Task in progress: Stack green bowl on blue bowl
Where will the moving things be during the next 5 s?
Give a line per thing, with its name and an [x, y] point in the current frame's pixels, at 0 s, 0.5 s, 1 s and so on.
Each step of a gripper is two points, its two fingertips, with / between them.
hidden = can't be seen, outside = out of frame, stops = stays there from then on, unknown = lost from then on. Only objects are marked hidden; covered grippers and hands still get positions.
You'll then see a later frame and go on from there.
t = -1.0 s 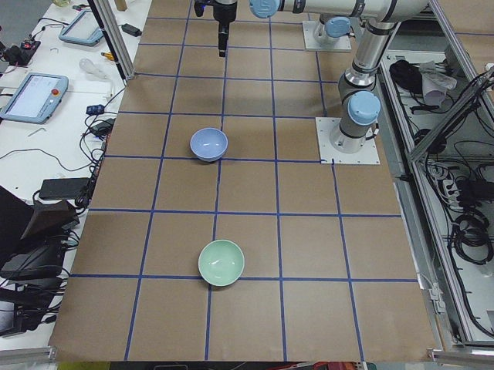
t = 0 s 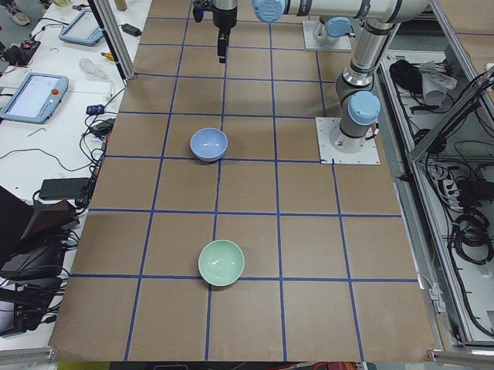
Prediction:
green bowl: [222, 263] [222, 263] [222, 263] [222, 263] [222, 263] [221, 263] [220, 262] [218, 262] [214, 254] [209, 220] [204, 177]
black two-finger gripper: [222, 62]/[222, 53] [222, 116]/[232, 104] [221, 170]/[241, 156] [222, 213]/[248, 200] [224, 240]/[251, 234] [227, 264]/[252, 264] [231, 263]/[247, 263] [235, 262]/[242, 263] [233, 255]/[238, 255] [228, 221]/[233, 222] [223, 178]/[227, 179]

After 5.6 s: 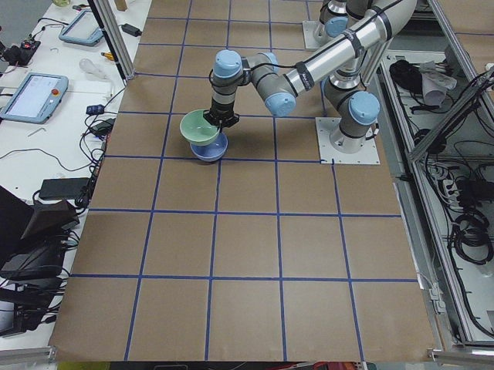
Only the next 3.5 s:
green bowl: [199, 128] [203, 134] [207, 140] stops
black two-finger gripper: [217, 129]/[221, 130] [215, 132]/[226, 134] [214, 136]/[230, 138] [210, 114]/[232, 112] [206, 81]/[232, 74] [211, 72]/[228, 65] [216, 64]/[224, 56] [221, 56]/[221, 48]

